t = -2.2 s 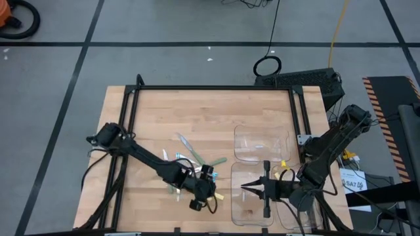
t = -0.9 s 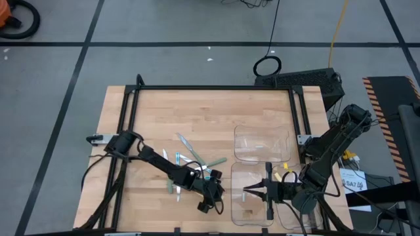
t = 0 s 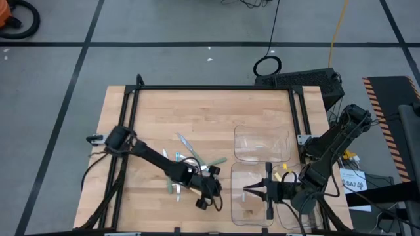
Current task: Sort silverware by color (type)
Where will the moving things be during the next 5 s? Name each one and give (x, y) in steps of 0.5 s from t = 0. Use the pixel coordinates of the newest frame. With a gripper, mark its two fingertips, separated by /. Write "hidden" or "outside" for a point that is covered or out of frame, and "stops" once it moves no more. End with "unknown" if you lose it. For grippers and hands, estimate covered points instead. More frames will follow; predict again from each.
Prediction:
yellow-handled knife: (203, 186) (205, 188) (214, 191) (220, 192) (221, 192) (222, 191) (222, 189) (239, 187) (262, 180) (286, 180) (294, 188)
robot's left gripper: (221, 191)/(220, 194) (227, 195)/(225, 199) (233, 193)/(232, 198) (238, 195)/(237, 201) (238, 197)/(237, 202) (239, 195)/(238, 200) (237, 180)/(238, 195) (225, 180)/(225, 197) (210, 176)/(210, 191) (203, 178)/(203, 192) (203, 180)/(203, 193)
robot's right gripper: (244, 189)/(244, 188) (243, 186)/(243, 185) (229, 182)/(229, 181) (226, 197)/(226, 187) (225, 201)/(225, 190) (224, 196)/(223, 192) (226, 193)/(226, 189) (236, 193)/(236, 189) (262, 178)/(262, 175) (278, 180)/(279, 177) (288, 180)/(290, 177)

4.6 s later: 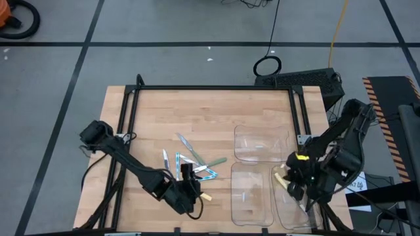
yellow-handled knife: (291, 180) (295, 189) (292, 192) (290, 194) (287, 198) stops
robot's left gripper: (203, 179)/(203, 192) (203, 180)/(203, 193) (203, 180)/(203, 193) (203, 180)/(203, 193) (203, 180)/(203, 193) (203, 180)/(203, 193) (203, 180)/(203, 193) (203, 180)/(203, 193) (204, 178)/(204, 192) (200, 185)/(198, 198) (198, 189)/(194, 202)
robot's right gripper: (283, 178)/(284, 175) (289, 182)/(291, 179) (289, 188)/(292, 185) (289, 187)/(293, 184) (282, 194)/(284, 190) (281, 209)/(282, 207) outside outside outside outside outside

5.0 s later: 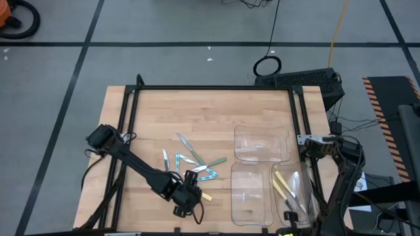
yellow-handled knife: (193, 189) (193, 189) (193, 189) (194, 188) (199, 183) (213, 184) (222, 178) (225, 184) (228, 185) (231, 184) (233, 181)
robot's left gripper: (198, 189)/(194, 202) (197, 187)/(194, 196) (195, 185)/(193, 191) (194, 187)/(194, 188) (201, 181)/(200, 183) (217, 183)/(216, 185) (227, 178)/(226, 180) (230, 184)/(229, 186) (232, 186)/(231, 189) (236, 184)/(236, 186) (238, 180)/(238, 183)
robot's right gripper: outside outside (260, 234)/(260, 234) (253, 224)/(253, 224) (251, 200)/(251, 200) (249, 191)/(250, 189) (249, 184)/(250, 182) (243, 175)/(244, 173) (244, 188)/(244, 186) (244, 189)/(244, 181) (245, 189)/(245, 174)

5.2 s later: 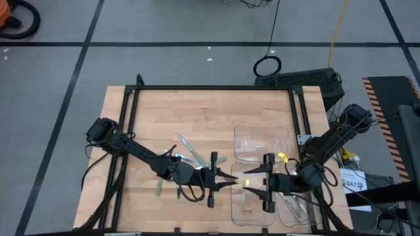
yellow-handled knife: (234, 180) (235, 178) (240, 170) (269, 176) (263, 161) (257, 147) (251, 146) (258, 155) (274, 170) (286, 184) (287, 188)
robot's left gripper: (238, 180)/(238, 182) (238, 178)/(238, 180) (236, 172)/(236, 185) (227, 170)/(227, 184) (226, 167)/(226, 182) (226, 166)/(227, 180) (224, 168)/(225, 182) (220, 169)/(220, 183) (218, 168)/(219, 182) stops
robot's right gripper: (244, 186)/(244, 172) (240, 179)/(240, 174) (245, 167)/(247, 163) (267, 168)/(269, 164) (268, 156)/(271, 152) (252, 134)/(255, 130) (235, 139)/(236, 135) (253, 152)/(255, 148) (269, 170)/(271, 167) (276, 178)/(278, 175) (277, 182)/(280, 179)

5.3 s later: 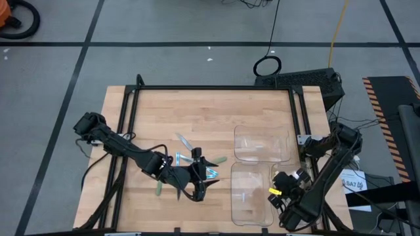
robot's left gripper: (219, 166)/(219, 180) (218, 166)/(219, 180) (204, 161)/(206, 173) (198, 151)/(201, 163) (196, 154)/(198, 165) (201, 158)/(203, 169) (196, 165)/(199, 175) (193, 166)/(195, 176) (193, 166)/(195, 176) (192, 165)/(193, 171) (192, 164)/(193, 169)
robot's right gripper: (279, 182)/(282, 179) (280, 180)/(284, 177) (278, 183)/(283, 178) (264, 184)/(267, 177) (264, 184)/(266, 177) (261, 182)/(263, 175) (259, 179)/(261, 172) (257, 182)/(259, 175) stops

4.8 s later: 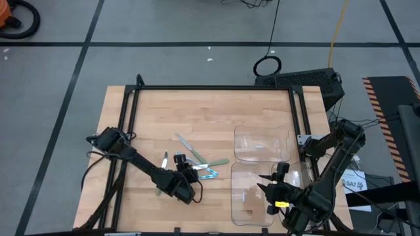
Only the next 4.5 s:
green-handled knife: (207, 165) (208, 165) (208, 163) (211, 158) (225, 164) (227, 169) (228, 174) (229, 176) (236, 163) (251, 142)
robot's left gripper: (191, 165)/(192, 170) (192, 165)/(192, 167) (191, 163)/(191, 163) (193, 162)/(193, 162) (204, 164)/(204, 164) (205, 169)/(205, 169) (206, 174)/(206, 174) (207, 174)/(207, 174) (219, 162)/(219, 162) (230, 144)/(230, 145)
robot's right gripper: (257, 182)/(259, 175) (257, 183)/(259, 175) (257, 183)/(259, 175) (255, 181)/(257, 173) (255, 180)/(257, 173) (253, 177)/(256, 170) (252, 177)/(255, 169) (253, 184)/(255, 177) (261, 197)/(262, 189) (263, 195)/(264, 187)

